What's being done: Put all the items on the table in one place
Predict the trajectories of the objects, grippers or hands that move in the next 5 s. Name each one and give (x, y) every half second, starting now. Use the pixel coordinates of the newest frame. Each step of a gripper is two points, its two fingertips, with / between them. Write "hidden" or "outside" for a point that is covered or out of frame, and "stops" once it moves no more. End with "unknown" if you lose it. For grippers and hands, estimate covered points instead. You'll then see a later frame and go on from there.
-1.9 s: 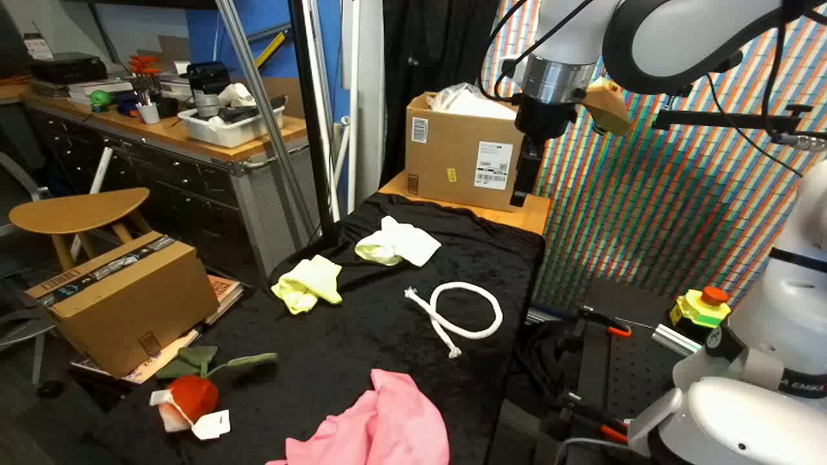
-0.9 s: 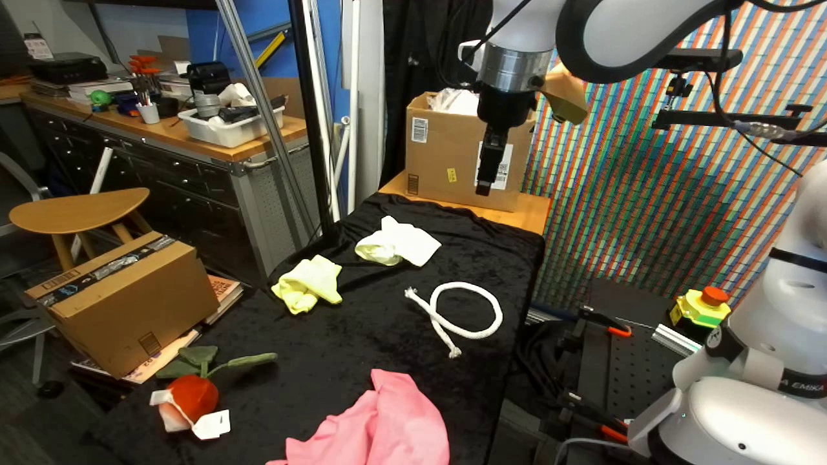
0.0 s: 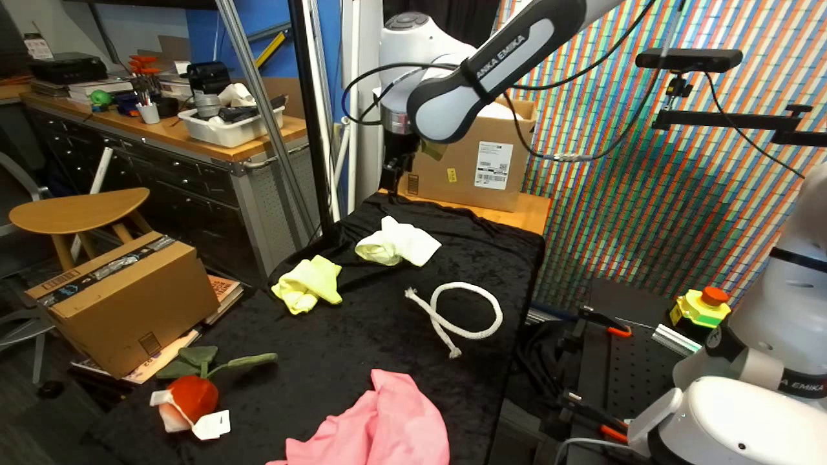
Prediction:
pale green cloth: (398, 243) (398, 243) (398, 243) (398, 243) (399, 246) (396, 246) (387, 241) (382, 236) (389, 234) (411, 234) (434, 235)
gripper: (407, 169)/(394, 194) (397, 208)/(377, 226) (402, 217)/(380, 232) (409, 223)/(387, 238) (412, 230)/(391, 245) (404, 236)/(395, 242) (392, 233)/(389, 234) (381, 216)/(379, 218) (388, 220)/(385, 222) (403, 226)/(401, 227) (437, 220)/(437, 222)

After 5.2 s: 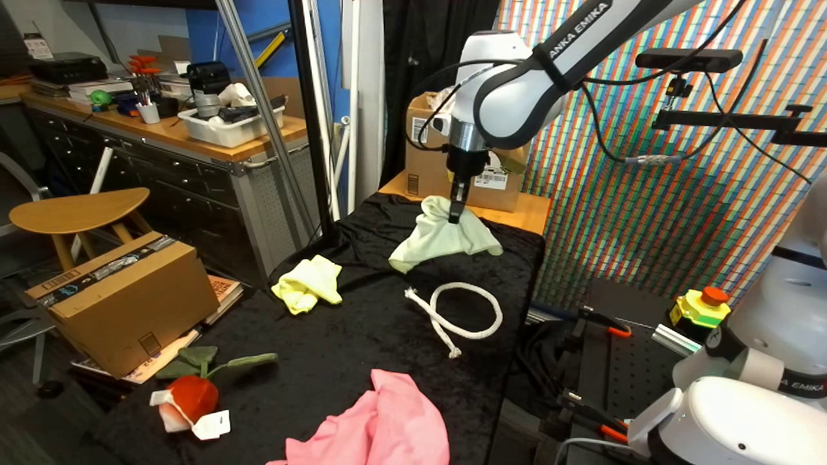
pale green cloth: (443, 235) (472, 251) (477, 272) (472, 324) stops
gripper: (453, 219)/(453, 221) (486, 233)/(487, 236) (486, 234)/(489, 239) (482, 221)/(491, 245) (461, 213)/(475, 250) (406, 225)/(429, 270) (344, 235)/(366, 281) (289, 274)/(303, 328) (249, 295)/(255, 353) (226, 309)/(225, 370) (209, 342)/(189, 409)

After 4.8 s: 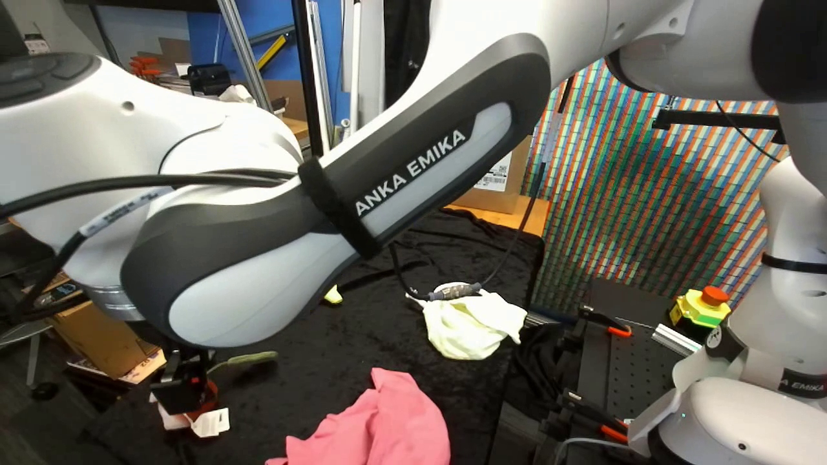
gripper: (217, 327)/(207, 391) (209, 359)/(178, 424) (214, 345)/(185, 407) (207, 341)/(179, 402) (211, 354)/(182, 413) (207, 367)/(177, 426) (207, 374)/(176, 434) (213, 373)/(191, 436) (210, 371)/(191, 435) (208, 371)/(189, 435) (203, 377)/(184, 442)

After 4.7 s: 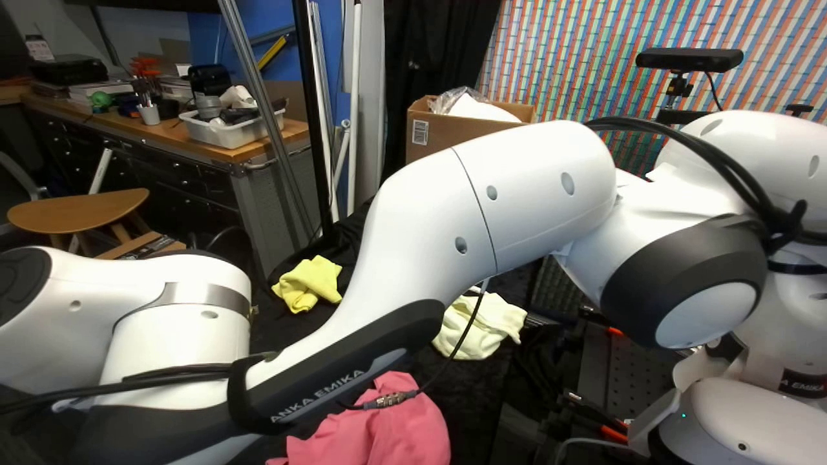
red plush toy with green leaves: hidden hidden hidden hidden hidden (200, 364) (208, 344) (236, 324) (275, 322) (318, 326) (364, 322)
gripper: (208, 373)/(190, 437) (199, 380)/(176, 444) (209, 369)/(183, 426) (215, 361)/(189, 408) (208, 373)/(198, 390) (190, 373)/(187, 379) (195, 335)/(193, 340) (225, 315)/(223, 321) (269, 316)/(268, 321) (316, 321)/(315, 325) (355, 321)/(354, 325)

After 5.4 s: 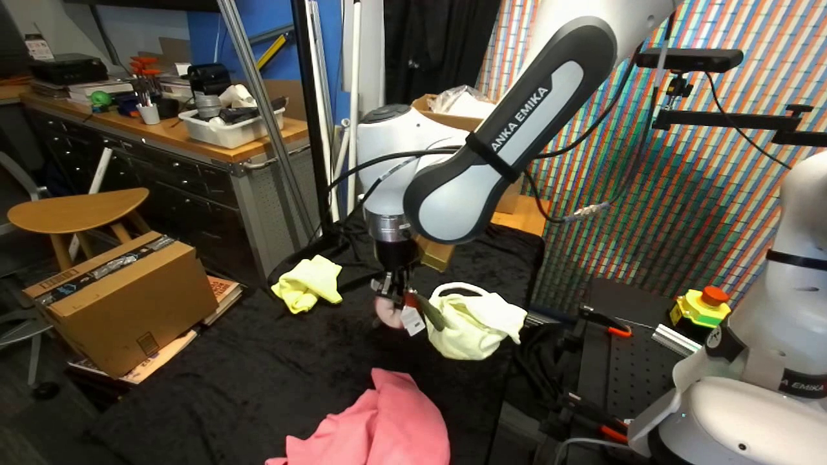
red plush toy with green leaves: (406, 310) (444, 280) (438, 288) (431, 300) stops
white rope: (456, 315) (456, 315) (456, 318) (456, 332) stops
gripper: (403, 302)/(401, 305) (454, 270)/(453, 273) (448, 286)/(447, 289) (443, 304)/(443, 307) (446, 291)/(444, 308) (443, 265)/(441, 296) (417, 245)/(417, 276) (354, 234)/(349, 267) (320, 243)/(308, 275) (318, 250)/(298, 279) (324, 258)/(302, 285)

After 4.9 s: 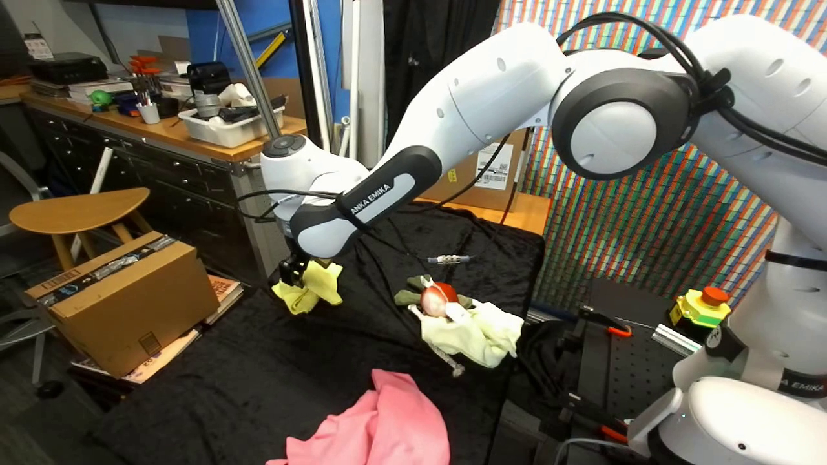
yellow cloth: (308, 284) (308, 285) (309, 284) (310, 279) (311, 274) (325, 255) (366, 225) (415, 211) (446, 227) (450, 255) (454, 283)
gripper: (324, 257)/(301, 284) (328, 264)/(305, 288) (321, 271)/(309, 284) (312, 273)/(310, 276) (319, 258)/(317, 261) (342, 233)/(341, 235) (378, 202)/(376, 204) (420, 178)/(419, 180) (473, 189)/(474, 192) (481, 223)/(483, 225) (460, 274)/(462, 277)

